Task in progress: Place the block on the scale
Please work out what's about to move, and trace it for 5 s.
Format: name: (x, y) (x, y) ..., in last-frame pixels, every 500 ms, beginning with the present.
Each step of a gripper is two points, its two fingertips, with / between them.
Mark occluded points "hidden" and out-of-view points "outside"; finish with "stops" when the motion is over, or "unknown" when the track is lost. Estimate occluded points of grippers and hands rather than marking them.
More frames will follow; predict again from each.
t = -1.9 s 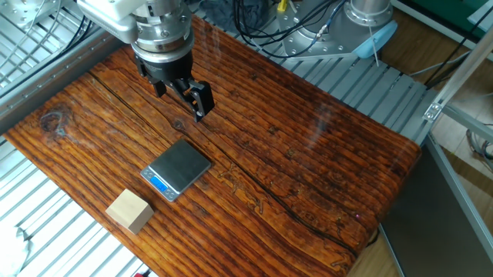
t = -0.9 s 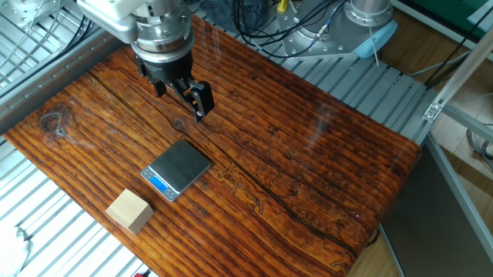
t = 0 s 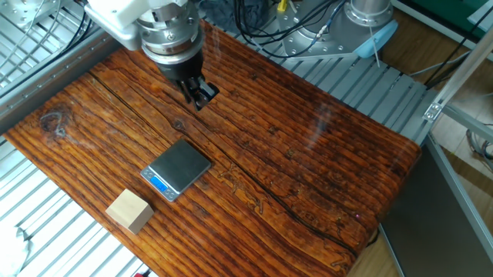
gripper: (196, 100)/(196, 100) (199, 99)/(198, 99) (190, 101)/(190, 100) (173, 110)/(172, 110) (173, 120)/(172, 120) (173, 122)/(173, 121) (175, 125)/(174, 124) (172, 130)/(172, 129) (166, 138)/(166, 137) (153, 148)/(151, 147) (141, 155)/(130, 149)

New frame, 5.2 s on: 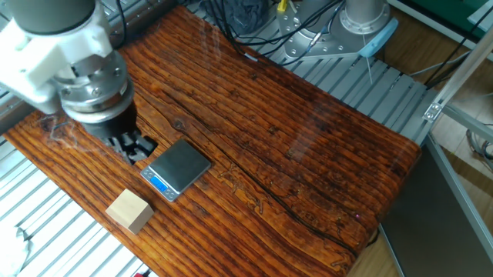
gripper: (140, 162)/(126, 153) (138, 171)/(117, 158) (141, 179)/(118, 162) (136, 182)/(113, 165) (134, 184)/(113, 170) (134, 179)/(114, 165) (131, 182)/(110, 167) (128, 195)/(105, 178) (128, 209)/(105, 188) (127, 219)/(105, 196) (130, 225)/(105, 201)

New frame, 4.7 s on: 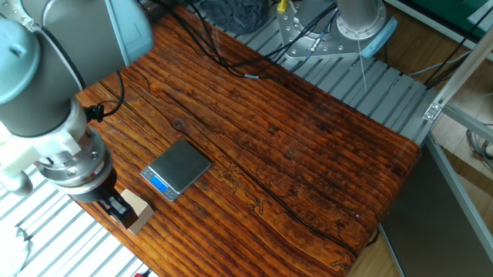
light wooden block: (129, 212) (129, 212) (129, 212) (129, 212) (128, 211) (128, 204) (129, 192) (135, 180) (145, 174) (154, 168) (160, 165)
gripper: (128, 221)/(105, 198) (131, 223)/(106, 200) (139, 219)/(111, 199) (142, 219)/(113, 201) (138, 218)/(114, 204) (133, 214)/(124, 209) (131, 200)/(124, 196) (135, 183)/(130, 180) (146, 178)/(141, 175) (153, 170)/(150, 168) (161, 167)/(158, 165)

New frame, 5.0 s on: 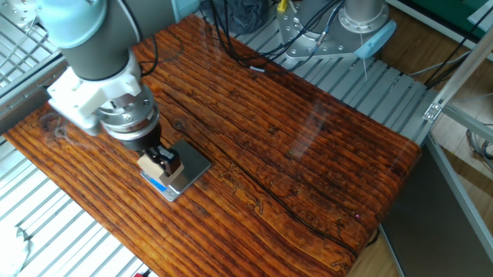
light wooden block: (160, 165) (165, 163) (168, 162) (169, 164) stops
gripper: (162, 167)/(158, 165) (167, 165)/(163, 163) (172, 165)/(161, 157) (177, 168)/(159, 156) (180, 171)/(157, 157) (181, 171)/(156, 157) (184, 172)/(153, 154) (186, 172)/(155, 156) (181, 173)/(149, 157) (155, 162)/(144, 157) (143, 160)/(142, 160)

